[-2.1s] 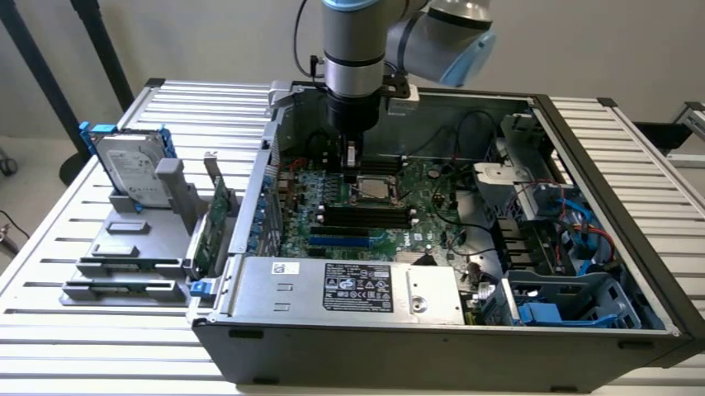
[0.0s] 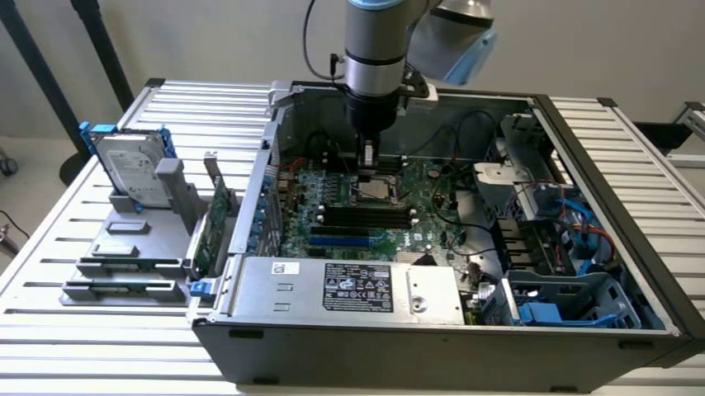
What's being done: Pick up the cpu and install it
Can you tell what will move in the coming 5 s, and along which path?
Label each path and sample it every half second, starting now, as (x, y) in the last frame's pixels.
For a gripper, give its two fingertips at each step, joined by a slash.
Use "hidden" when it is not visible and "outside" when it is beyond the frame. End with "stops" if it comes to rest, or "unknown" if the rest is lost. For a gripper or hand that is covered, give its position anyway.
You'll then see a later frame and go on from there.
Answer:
gripper: (365, 182)/(365, 182) (377, 177)/(377, 177) (391, 168)/(391, 167) (406, 161)/(406, 161) (421, 159)/(421, 158) (433, 159)/(432, 159) (436, 162)/(435, 162) (435, 167)/(435, 166) (434, 171)/(434, 170) (432, 172)/(432, 172) (425, 171)/(425, 171)

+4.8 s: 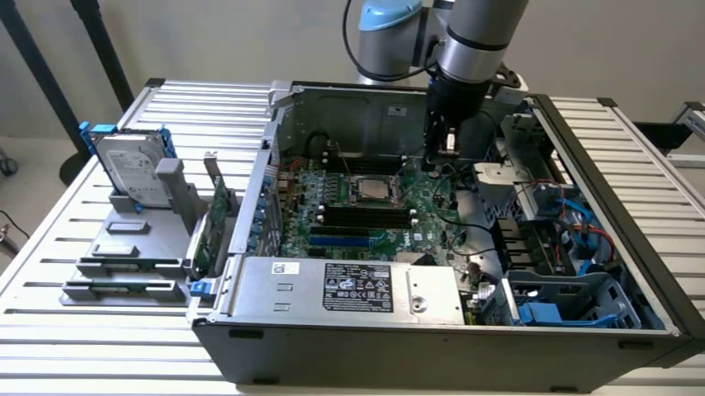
metal CPU retention frame: (405, 177) (400, 176) (396, 174) (394, 174) (392, 174) (387, 178) (379, 186) (374, 190) stops
gripper: (428, 172)/(428, 171) (421, 171)/(420, 171) (414, 171)/(414, 170) (409, 170)/(409, 170) (403, 170)/(403, 170) (398, 170)/(398, 170) (392, 170)/(392, 170) (386, 171)/(386, 171) (379, 173)/(379, 173) (371, 175)/(371, 175) (362, 176)/(362, 176)

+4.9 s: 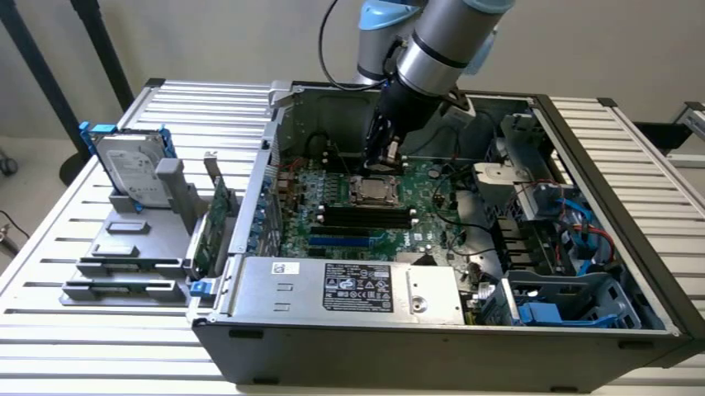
gripper: (364, 176)/(364, 176) (354, 177)/(354, 176) (341, 176)/(341, 176) (328, 175)/(329, 175) (323, 174)/(323, 173) (322, 172)/(322, 172) (323, 170)/(323, 170) (324, 169)/(324, 169) stops

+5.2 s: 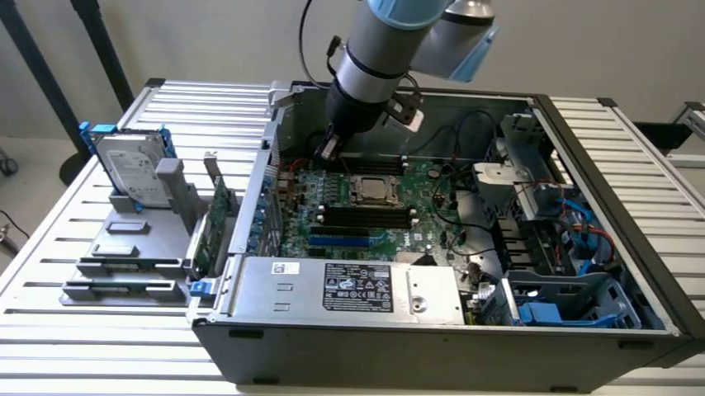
gripper: (328, 167)/(328, 167) (320, 166)/(320, 166) (317, 164)/(317, 163) (316, 162)/(316, 161) (318, 160)/(318, 160) (321, 159)/(321, 159) (323, 158)/(323, 157) (324, 156)/(325, 156) stops

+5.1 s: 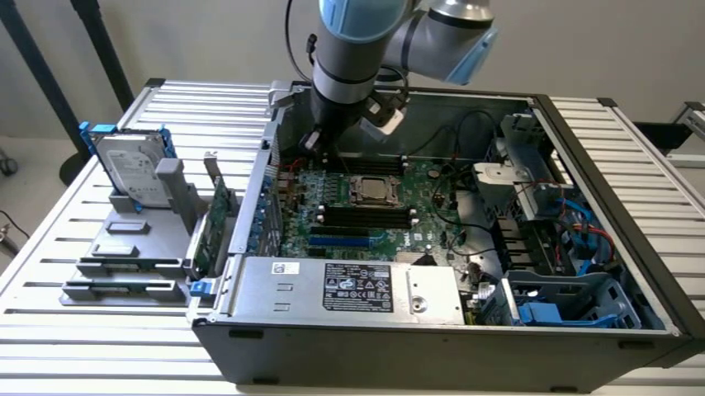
thin metal socket lever: (343, 160) (344, 160) (345, 159) (348, 158) (350, 158) (357, 160) (363, 162) stops
gripper: (328, 152)/(328, 151) (329, 151)/(330, 151) (332, 150)/(332, 150) (335, 149)/(335, 149) (340, 150)/(340, 149) (347, 150)/(347, 150) (356, 151)/(356, 151) (360, 156)/(360, 155) (360, 160)/(360, 160) (359, 165)/(359, 164) (356, 168)/(356, 168)

